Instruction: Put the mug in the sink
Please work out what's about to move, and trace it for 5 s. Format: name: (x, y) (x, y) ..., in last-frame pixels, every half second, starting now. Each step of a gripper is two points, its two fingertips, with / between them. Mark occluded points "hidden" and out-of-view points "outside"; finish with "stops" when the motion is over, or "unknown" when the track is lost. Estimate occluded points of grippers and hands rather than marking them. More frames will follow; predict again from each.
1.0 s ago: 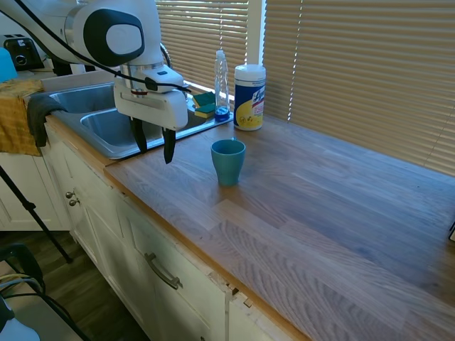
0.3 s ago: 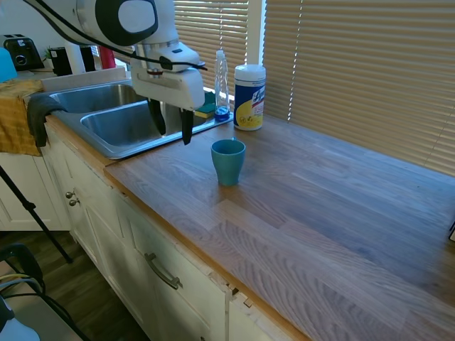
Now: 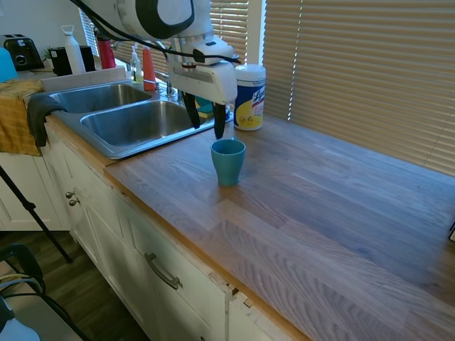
teal mug: (228, 162) (228, 162) (228, 162) (228, 162) (219, 152) (196, 129) (173, 105) (168, 118) hidden hidden hidden
gripper: (221, 134)/(200, 125) (231, 157)/(211, 148) (230, 160)/(213, 151) (227, 161)/(218, 156) (222, 156)/(221, 156) (203, 127)/(202, 127) (165, 98)/(164, 98) (160, 116)/(160, 116) (163, 143)/(163, 143) (162, 152)/(162, 152) (162, 152)/(162, 152)

